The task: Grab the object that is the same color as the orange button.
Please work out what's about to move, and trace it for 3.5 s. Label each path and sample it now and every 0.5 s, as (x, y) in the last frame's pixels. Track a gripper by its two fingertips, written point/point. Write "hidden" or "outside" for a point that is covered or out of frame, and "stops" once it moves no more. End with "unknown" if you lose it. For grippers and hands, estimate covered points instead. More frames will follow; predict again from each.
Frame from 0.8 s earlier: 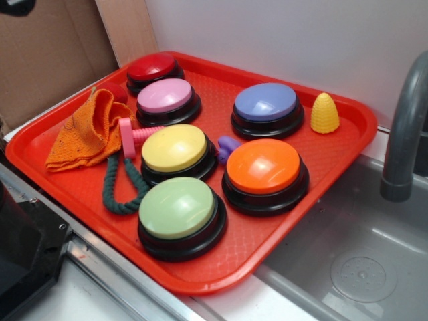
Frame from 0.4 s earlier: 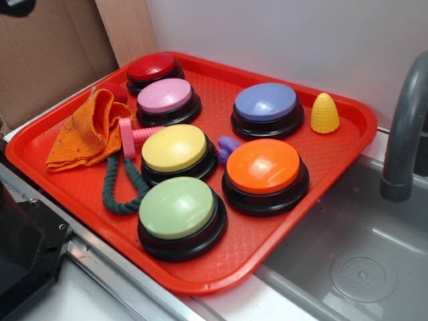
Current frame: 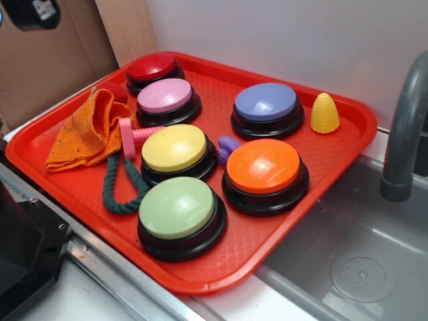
robot's right gripper: outside/(45, 29) (30, 69)/(83, 55) (71, 103)/(119, 91) (67, 126)/(113, 112) (55, 138)/(98, 125) (77, 142)/(116, 137) (82, 143)/(114, 140) (85, 144)/(108, 142)

